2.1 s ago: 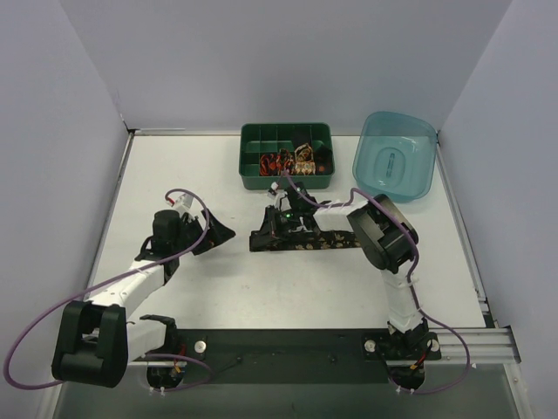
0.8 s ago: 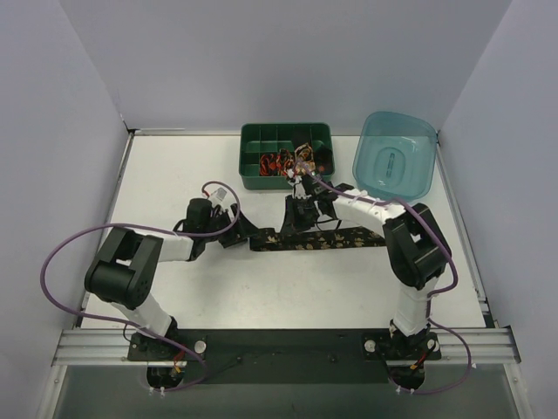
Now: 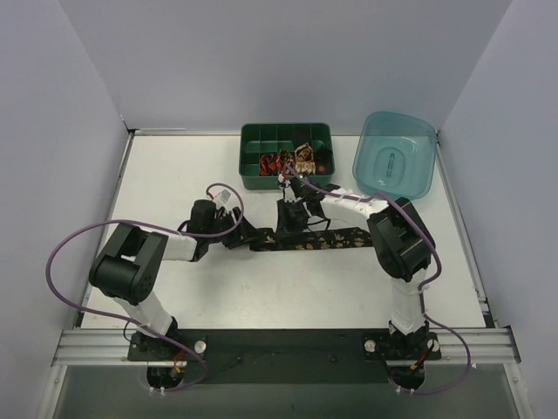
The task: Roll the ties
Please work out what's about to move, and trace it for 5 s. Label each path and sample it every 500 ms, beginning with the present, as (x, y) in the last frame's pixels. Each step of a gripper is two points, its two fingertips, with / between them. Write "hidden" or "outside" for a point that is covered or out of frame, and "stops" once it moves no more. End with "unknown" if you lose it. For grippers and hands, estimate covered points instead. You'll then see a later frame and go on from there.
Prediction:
left gripper: (263, 233)/(253, 240) (264, 233)/(255, 240) (265, 226)/(260, 231) (268, 223)/(263, 230) (271, 223)/(266, 230) (279, 225)/(274, 231) (292, 227)/(286, 232) (297, 227)/(292, 232) (293, 221)/(286, 227) (270, 220)/(264, 226) (243, 225)/(240, 231)
right gripper: (276, 237)/(280, 239) (276, 237)/(280, 240) (271, 236)/(275, 239) (268, 231)/(272, 234) (268, 230)/(273, 232) (284, 230)/(289, 232) (300, 228)/(305, 230) (306, 226)/(310, 229) (294, 225)/(298, 228) (270, 227)/(273, 231) (252, 231)/(256, 235)

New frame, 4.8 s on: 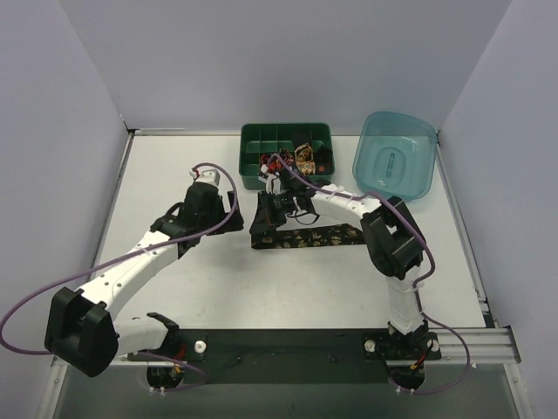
left gripper: (243, 224)/(241, 230) (243, 226)/(240, 232) (245, 226)/(242, 232) (250, 227)/(245, 233) (255, 229)/(249, 234) (260, 229)/(252, 235) (261, 229)/(253, 235) (265, 229)/(255, 236) (269, 229)/(258, 237) (269, 226)/(259, 235) (268, 223)/(259, 231)
right gripper: (249, 231)/(254, 235) (254, 231)/(258, 235) (255, 231)/(260, 234) (263, 215)/(267, 219) (274, 228)/(278, 231) (277, 231)/(282, 234) (276, 229)/(280, 232) (277, 235)/(281, 238) (278, 232)/(282, 235) (277, 223)/(281, 226) (276, 222)/(281, 226)

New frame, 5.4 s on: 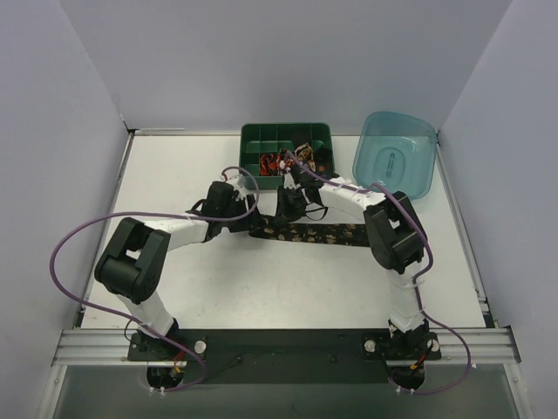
dark tie with gold pattern: (316, 233) (314, 232) (315, 232) (319, 232) (321, 233) (326, 234) stops
left gripper: (266, 221)/(260, 228) (268, 219)/(263, 226) (273, 218)/(268, 224) (281, 218)/(276, 225) (287, 219)/(281, 226) (297, 221)/(291, 227) (310, 220)/(304, 226) (312, 219)/(304, 226) (301, 215)/(292, 225) (285, 229)/(276, 244) (290, 235)/(281, 253)
right gripper: (274, 223)/(278, 227) (274, 224)/(278, 228) (276, 224)/(280, 228) (282, 223)/(286, 227) (293, 223)/(297, 227) (304, 223)/(308, 226) (318, 221)/(323, 224) (320, 219)/(324, 222) (308, 207)/(312, 210) (295, 206)/(299, 209) (293, 206)/(298, 208)

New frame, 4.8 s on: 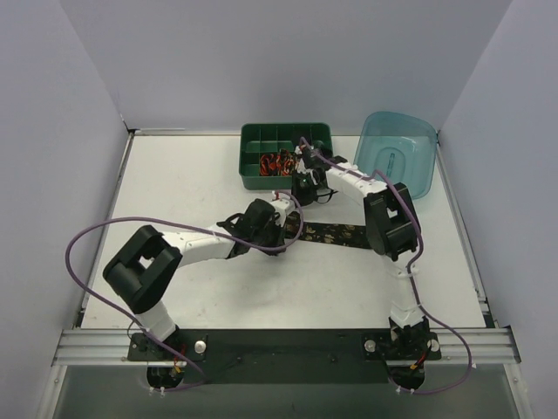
left gripper: (288, 237)/(280, 254) (294, 232)/(285, 251) (295, 231)/(286, 248) (295, 231)/(286, 248) (284, 238)/(277, 256) (287, 237)/(280, 255) (289, 237)/(282, 254) (285, 240)/(277, 260) (272, 231)/(265, 243) (267, 224)/(262, 228) (268, 225)/(264, 229)
right gripper: (293, 204)/(297, 207) (294, 209)/(298, 212) (292, 215)/(296, 217) (292, 216)/(296, 218) (293, 211)/(297, 213) (291, 214)/(296, 217) (290, 217)/(295, 219) (292, 209)/(296, 212) (293, 210)/(297, 213) (280, 219)/(284, 223) (273, 223)/(277, 227)

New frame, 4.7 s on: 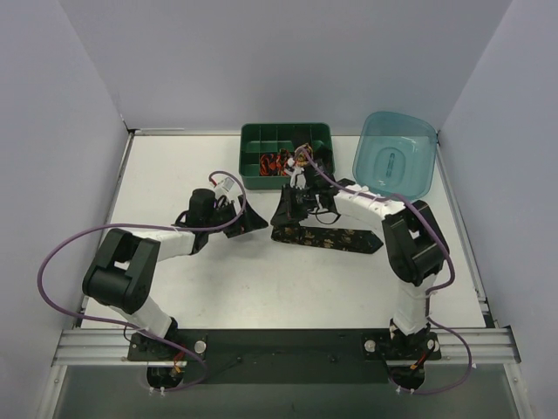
left gripper: (269, 224)/(264, 228) (268, 226)/(264, 229) (267, 225)/(263, 230) (269, 220)/(265, 224) (278, 216)/(272, 221) (285, 217)/(276, 224) (288, 219)/(276, 226) (287, 219)/(276, 226) (287, 219)/(277, 226) (287, 217)/(278, 224) (286, 214)/(279, 220)
right gripper: (270, 223)/(275, 226) (274, 224)/(278, 228) (277, 223)/(280, 227) (283, 215)/(286, 219) (298, 216)/(302, 220) (306, 225)/(310, 229) (303, 228)/(307, 231) (301, 223)/(305, 226) stops

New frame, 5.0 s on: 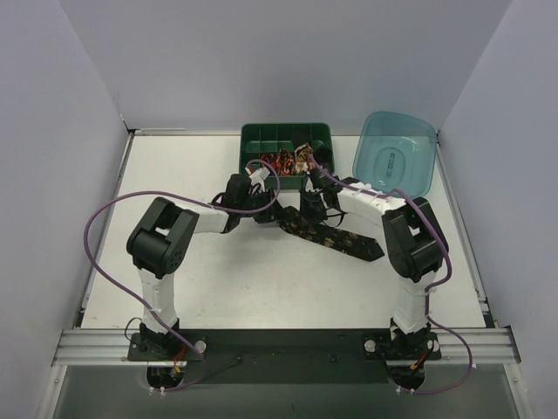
dark tie with gold pattern: (330, 237) (322, 227) (319, 222) (322, 222) stops
left gripper: (286, 214)/(279, 220) (284, 209)/(279, 216) (283, 209)/(278, 216) (294, 205)/(288, 212) (302, 209)/(296, 216) (310, 216)/(302, 222) (308, 218)/(300, 225) (298, 212)/(289, 221) (294, 222)/(286, 238) (301, 227)/(294, 244) (304, 223)/(297, 240)
right gripper: (301, 223)/(306, 225) (293, 220)/(298, 222) (292, 218)/(297, 221) (297, 218)/(302, 221) (306, 217)/(310, 220) (317, 218)/(321, 221) (321, 212)/(325, 214) (312, 198)/(317, 201) (307, 196)/(312, 199) (306, 199)/(311, 201) (306, 202)/(310, 204)

